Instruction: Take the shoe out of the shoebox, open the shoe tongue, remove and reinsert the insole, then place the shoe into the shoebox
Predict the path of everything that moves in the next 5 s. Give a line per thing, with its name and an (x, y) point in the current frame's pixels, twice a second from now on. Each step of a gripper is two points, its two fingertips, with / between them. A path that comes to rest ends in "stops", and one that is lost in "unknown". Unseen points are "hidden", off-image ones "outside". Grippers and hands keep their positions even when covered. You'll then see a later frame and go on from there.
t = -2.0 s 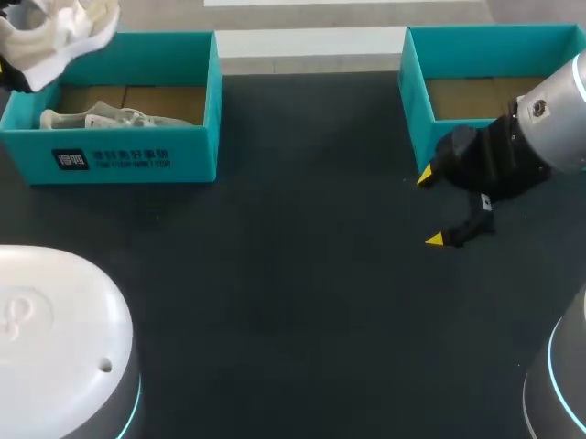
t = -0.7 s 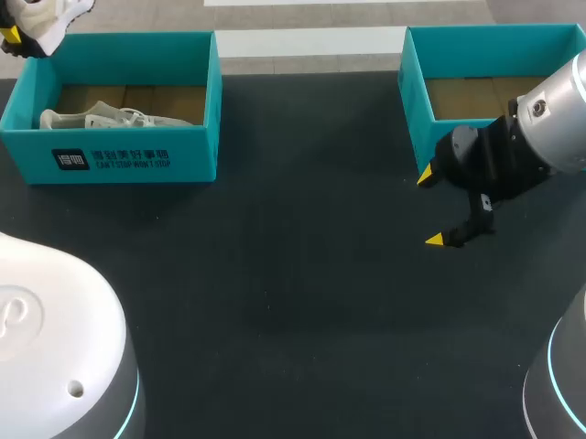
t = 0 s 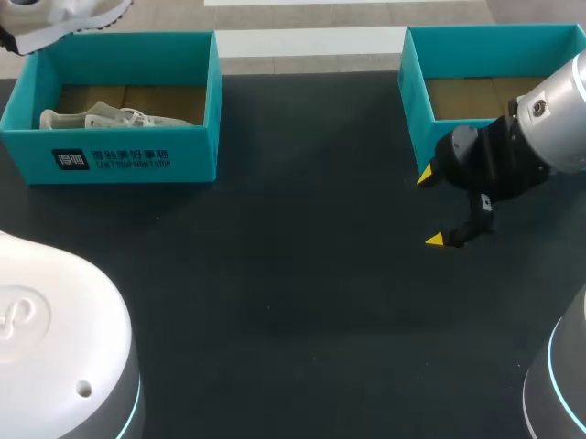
beige sneaker: (60, 10) (78, 18) (97, 43) (105, 51) (113, 60) (121, 73) (125, 78) (128, 85) stops
robot's left gripper: outside outside (23, 50)/(13, 50) (42, 55)/(33, 55) (45, 63)/(37, 63) (56, 81)/(48, 81) (61, 88)/(53, 88) (70, 98)/(62, 98) (73, 100)/(52, 101) (83, 82)/(48, 85) (75, 73)/(38, 74)

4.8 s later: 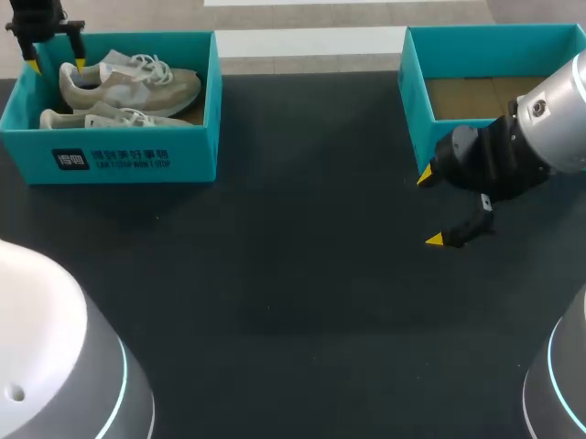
white sneaker with black N logo: (117, 135) (117, 135) (117, 135) (117, 135) (117, 135) (117, 135) (117, 135) (117, 135) (112, 121) (92, 88) (73, 59)
robot's left gripper: (79, 73)/(43, 75) (65, 80)/(26, 82) (57, 97)/(13, 98) (56, 99)/(10, 100) (67, 120)/(22, 119) (63, 127)/(37, 127) (60, 136)/(38, 135) (62, 144)/(41, 143) (47, 138)/(41, 137) (16, 102)/(9, 101) outside

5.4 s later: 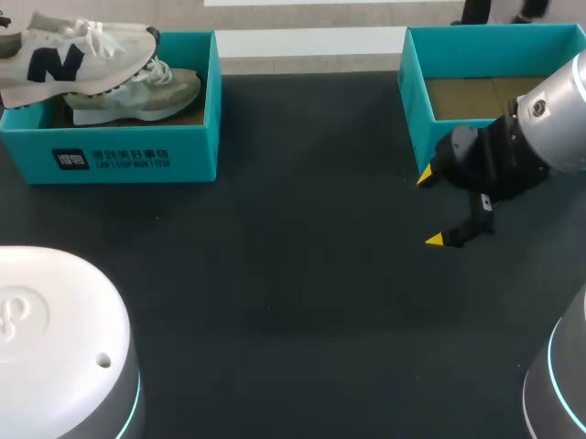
white sneaker with black N logo: (70, 59) (72, 63) (110, 100) (152, 143) (186, 166) (197, 173) (219, 189) (252, 212) (300, 246) (321, 265) (319, 281)
robot's left gripper: outside outside (18, 114)/(9, 113) (66, 153)/(58, 152) (99, 179)/(91, 177) (101, 179)/(92, 178) (107, 181)/(98, 179) (159, 211)/(151, 209) (203, 241)/(195, 238) (229, 260)/(221, 257) (235, 276)/(228, 274)

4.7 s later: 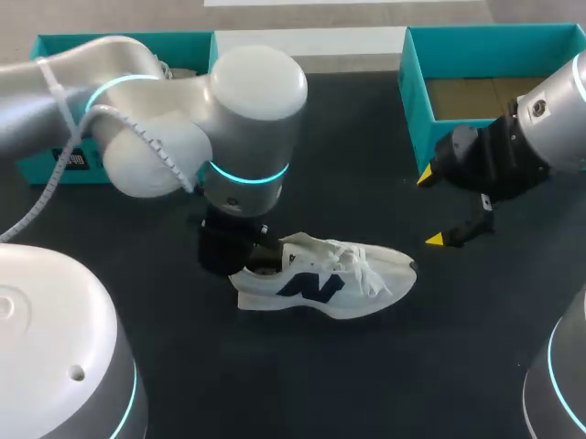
robot's left gripper: (231, 269)/(224, 266) (233, 281)/(226, 279) (236, 286)/(218, 281) (261, 278)/(212, 266) (248, 242)/(194, 248) (232, 231)/(181, 250) (202, 219)/(160, 253) (182, 226)/(151, 267) (184, 234)/(162, 276) (177, 253)/(169, 295) (177, 261)/(174, 304)

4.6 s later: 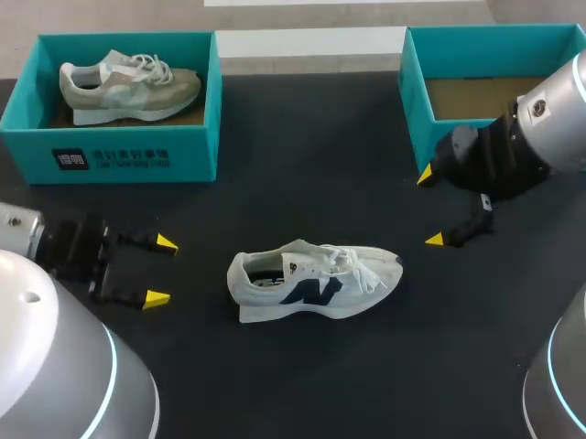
robot's left gripper: (176, 257)/(169, 299) (177, 262)/(174, 305) (181, 264)/(178, 308) (221, 268)/(221, 312) (245, 269)/(246, 312) (257, 269)/(260, 312) (259, 275)/(262, 313) stops
robot's right gripper: (431, 244)/(423, 192) (431, 244)/(423, 192) (431, 244)/(423, 192) (431, 244)/(423, 192) (431, 244)/(423, 192) (431, 244)/(423, 192) (431, 244)/(423, 192) (431, 244)/(423, 192) (392, 234)/(404, 187) (356, 227)/(393, 192) (342, 226)/(390, 203)

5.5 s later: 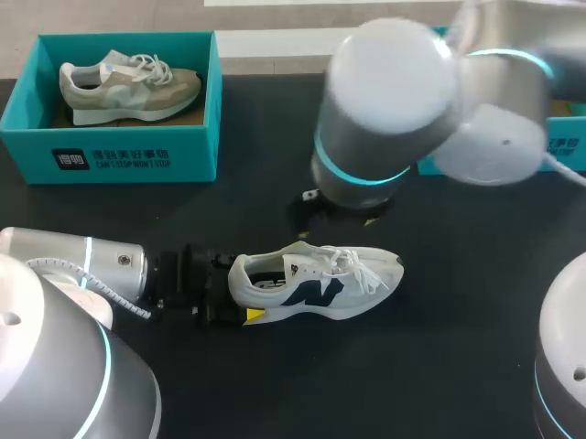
robot's right gripper: (307, 234)/(360, 223) (284, 259)/(336, 248) (274, 272)/(323, 259) (288, 278)/(329, 264) (318, 267)/(325, 264) (342, 258)/(343, 257) (378, 246)/(379, 245) (380, 258)/(393, 249) (362, 245)/(402, 218) (305, 211)/(338, 167) (274, 215)/(278, 200)

